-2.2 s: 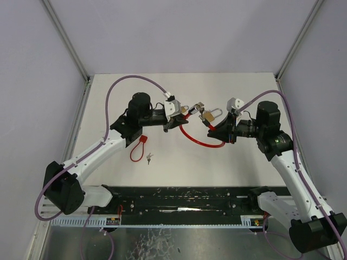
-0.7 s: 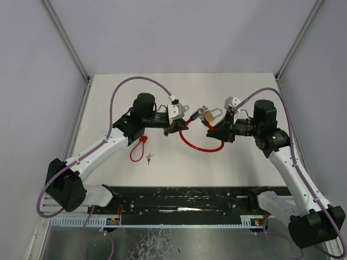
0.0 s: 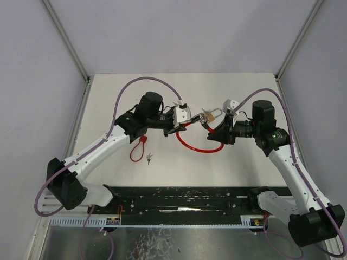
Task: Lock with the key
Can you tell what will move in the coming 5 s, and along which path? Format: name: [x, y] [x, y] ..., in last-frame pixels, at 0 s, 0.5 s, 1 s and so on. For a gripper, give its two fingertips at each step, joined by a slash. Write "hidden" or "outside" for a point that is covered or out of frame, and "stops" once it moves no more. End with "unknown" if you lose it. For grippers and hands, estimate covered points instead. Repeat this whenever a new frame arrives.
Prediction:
thick red cable lock: [200, 134] [200, 136] [198, 134] [196, 134] [195, 135] [194, 138] [193, 142] [192, 145] [191, 147] [190, 147] [189, 144]
silver cable lock keys: [204, 115] [202, 115] [202, 113] [203, 115] [204, 117] [207, 121] [210, 127] [213, 133] [212, 136] [211, 134] [210, 127]
robot's left gripper: [187, 127]/[187, 129] [187, 130]/[187, 132] [184, 128]/[184, 130] [182, 126]/[182, 128] [182, 127]/[182, 129] [180, 129]/[181, 130] [182, 135]/[182, 137] [183, 138]/[183, 140] [186, 139]/[186, 141] [187, 140]/[187, 141] [186, 136]/[187, 138]
robot's right gripper: [208, 136]/[208, 134] [208, 137]/[208, 135] [207, 139]/[207, 137] [207, 135]/[207, 134] [205, 137]/[206, 136] [204, 139]/[204, 137] [203, 143]/[203, 142] [202, 144]/[202, 143] [202, 150]/[202, 146] [204, 149]/[204, 148] [202, 143]/[203, 141]

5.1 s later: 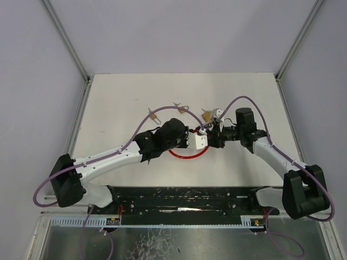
thick red cable lock: [189, 144] [192, 144] [192, 145] [191, 146] [190, 146] [189, 146] [187, 147] [185, 147] [184, 149] [185, 150] [187, 150]
silver cable lock keys: [209, 126] [212, 131] [213, 134] [213, 137] [210, 136] [206, 133] [202, 130] [198, 130] [200, 130] [200, 131] [206, 133]
robot's left gripper: [185, 134]/[185, 136] [188, 137]/[188, 139] [186, 138]/[186, 139] [184, 139]/[184, 140] [181, 138]/[181, 140] [180, 138]/[180, 140] [178, 138]/[179, 139] [175, 137]/[176, 139] [174, 137]/[174, 139] [176, 138]/[176, 140] [177, 140]/[178, 141]
robot's right gripper: [201, 142]/[202, 141] [206, 146]/[206, 145] [204, 145]/[205, 143] [203, 148]/[203, 145] [202, 149]/[203, 144] [202, 149]/[203, 145] [200, 147]/[201, 145] [200, 147]/[200, 145] [199, 149]/[199, 148] [199, 150]/[199, 149] [202, 149]/[202, 147]

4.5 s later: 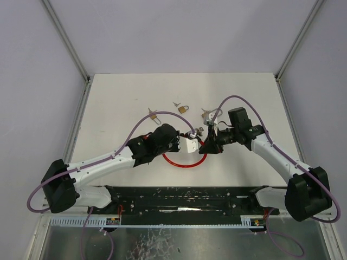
silver cable lock keys: [200, 131] [207, 133] [210, 132] [209, 135] [209, 137] [208, 139] stops
robot's right gripper: [199, 151]/[199, 150] [202, 149]/[202, 148] [202, 145]/[202, 143] [204, 150]/[205, 144] [217, 151]/[217, 137] [221, 146]/[221, 133] [216, 143]/[213, 135] [213, 140]/[210, 133] [211, 140]/[209, 135] stops

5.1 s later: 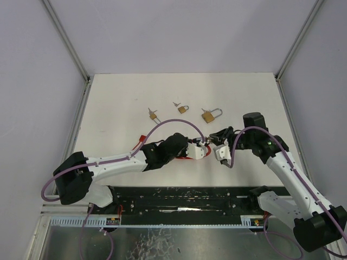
thick red cable lock: [191, 148] [190, 148] [190, 148] [190, 148] [190, 148] [187, 146] [178, 161] stops
silver cable lock keys: [209, 140] [209, 137] [207, 138] [208, 139] [210, 141] [210, 130] [209, 147] [207, 149] [208, 150] [209, 150] [208, 153]
robot's right gripper: [211, 139]/[210, 136] [209, 138]/[209, 134] [207, 138]/[208, 135] [207, 140]/[208, 137] [213, 141]/[212, 138] [214, 127]/[212, 125] [224, 135]/[218, 119] [215, 137]/[222, 122] [212, 145]/[214, 138] [210, 146]/[211, 143] [208, 148]/[209, 146]

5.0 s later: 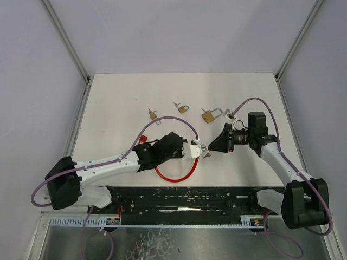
thick red cable lock: [177, 162] [177, 162] [176, 163] [175, 155] [174, 157] [171, 163] [176, 159] [187, 148] [188, 146] [188, 150] [189, 153]
silver cable lock keys: [208, 153] [208, 151] [208, 153] [208, 146] [211, 144] [215, 141] [217, 141] [223, 136] [223, 134] [222, 138] [226, 151]
robot's left gripper: [178, 144]/[178, 146] [178, 144]/[178, 146] [178, 144]/[178, 146] [175, 134]/[176, 136] [176, 133]/[176, 134] [177, 153]/[177, 154] [173, 141]/[173, 143] [181, 133]/[182, 134] [179, 133]/[180, 134] [176, 129]/[184, 136] [173, 124]/[188, 138]
robot's right gripper: [208, 148]/[209, 146] [208, 149]/[208, 148] [208, 150]/[208, 150] [208, 143]/[208, 143] [210, 141]/[210, 141] [217, 139]/[217, 139] [217, 140]/[217, 140] [225, 133]/[225, 133] [225, 131]/[225, 131] [223, 133]/[227, 129] [220, 136]/[230, 127]

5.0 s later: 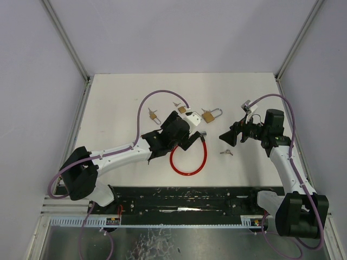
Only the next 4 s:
robot's left gripper: [173, 124]/[188, 138] [173, 124]/[188, 138] [173, 124]/[189, 138] [174, 124]/[189, 138] [136, 95]/[156, 98] [136, 98]/[155, 100] stops
robot's right gripper: [220, 136]/[230, 127] [220, 136]/[230, 127] [220, 136]/[230, 127] [220, 136]/[230, 127] [239, 119]/[258, 112] [259, 105]/[282, 106] stops

